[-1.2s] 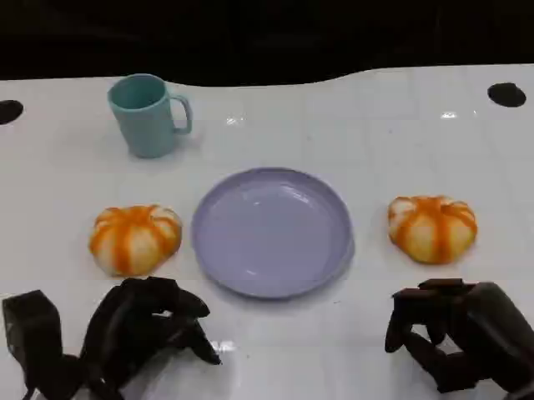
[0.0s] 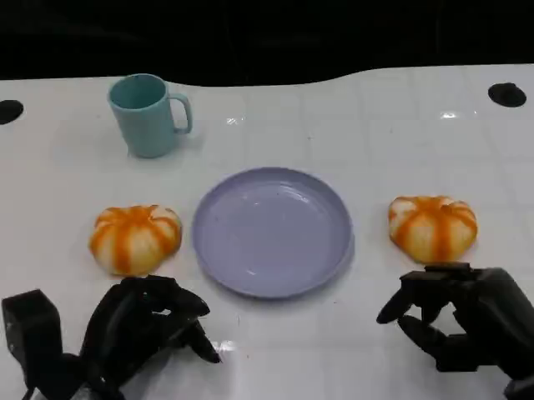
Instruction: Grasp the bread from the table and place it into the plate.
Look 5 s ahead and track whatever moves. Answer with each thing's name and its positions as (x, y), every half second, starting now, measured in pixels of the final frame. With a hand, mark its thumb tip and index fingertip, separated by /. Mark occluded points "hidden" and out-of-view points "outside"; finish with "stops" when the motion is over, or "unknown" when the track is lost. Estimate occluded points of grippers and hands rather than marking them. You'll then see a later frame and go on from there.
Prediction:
round orange-striped bread: (432, 229) (432, 229) (432, 229) (432, 229) (433, 228) (433, 227) (425, 215) (415, 200) (370, 184) (309, 194) (280, 216)
right robot hand: (399, 319)/(379, 321) (404, 298)/(380, 260) (425, 277)/(403, 203) (432, 271)/(412, 190) (424, 269)/(404, 193) (417, 267)/(397, 195) (406, 254)/(389, 197) (394, 237)/(381, 198) (350, 222)/(339, 192) (296, 233)/(279, 203) (275, 254)/(243, 210)

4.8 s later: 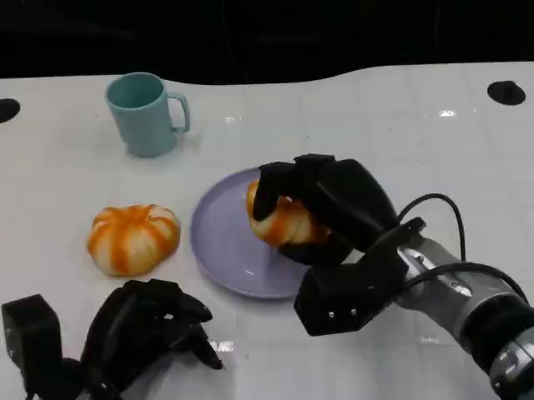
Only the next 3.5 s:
round orange-striped bread: (289, 210) (268, 229) (255, 244) stops
right robot hand: (280, 249)/(257, 217) (269, 255)/(235, 193) (272, 255)/(244, 172) (302, 265)/(277, 194) (346, 284)/(323, 252) (389, 304)/(370, 309) (409, 330)/(394, 346) (407, 337)/(393, 352)

